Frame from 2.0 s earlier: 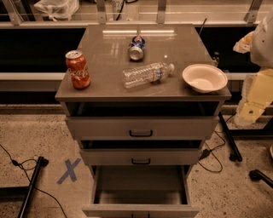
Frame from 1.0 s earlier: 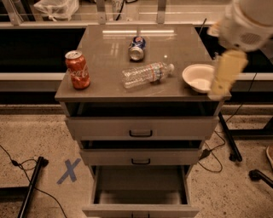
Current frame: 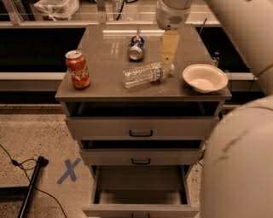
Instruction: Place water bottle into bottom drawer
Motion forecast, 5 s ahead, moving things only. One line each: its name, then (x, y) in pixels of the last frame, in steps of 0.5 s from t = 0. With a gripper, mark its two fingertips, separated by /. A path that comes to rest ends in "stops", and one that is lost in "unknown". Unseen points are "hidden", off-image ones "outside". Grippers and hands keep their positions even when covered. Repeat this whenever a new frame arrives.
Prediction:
clear plastic water bottle: (147, 75) (147, 75) (148, 76) (150, 75) (156, 71) (162, 66) (163, 62) (158, 83) (152, 105) (147, 131) (144, 154)
robot gripper with yellow fingers: (165, 71)/(163, 43) (158, 78)/(154, 52) (151, 86)/(146, 62) (148, 89)/(142, 67) (152, 84)/(148, 60) (157, 78)/(153, 54) (157, 77)/(154, 49) (151, 98)/(148, 71) (144, 118)/(143, 93) (139, 143)/(139, 120) (138, 165)/(137, 143)

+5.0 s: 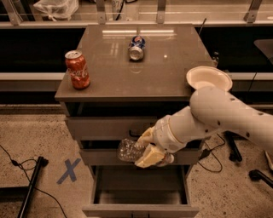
clear plastic water bottle: (144, 154) (145, 157) (148, 163) (150, 172) (153, 179) (154, 186) (152, 186) (152, 184) (151, 182) stops
robot gripper with yellow fingers: (138, 165)/(137, 143) (139, 168)/(138, 147) (141, 172)/(141, 153) (145, 181)/(145, 163) (148, 187)/(148, 171) (149, 194)/(150, 177) (147, 194)/(148, 178) (146, 192)/(147, 176) (145, 190)/(146, 175) (146, 191)/(147, 175) (145, 191)/(147, 173)

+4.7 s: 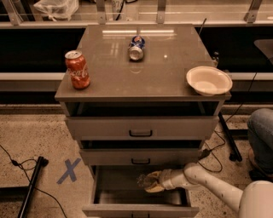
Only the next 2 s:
clear plastic water bottle: (152, 182) (153, 182) (149, 183) (144, 186) (139, 189)
robot gripper with yellow fingers: (146, 191)/(147, 175) (145, 191)/(147, 172) (148, 196)/(148, 170) (152, 204)/(150, 170) (156, 211)/(151, 169)

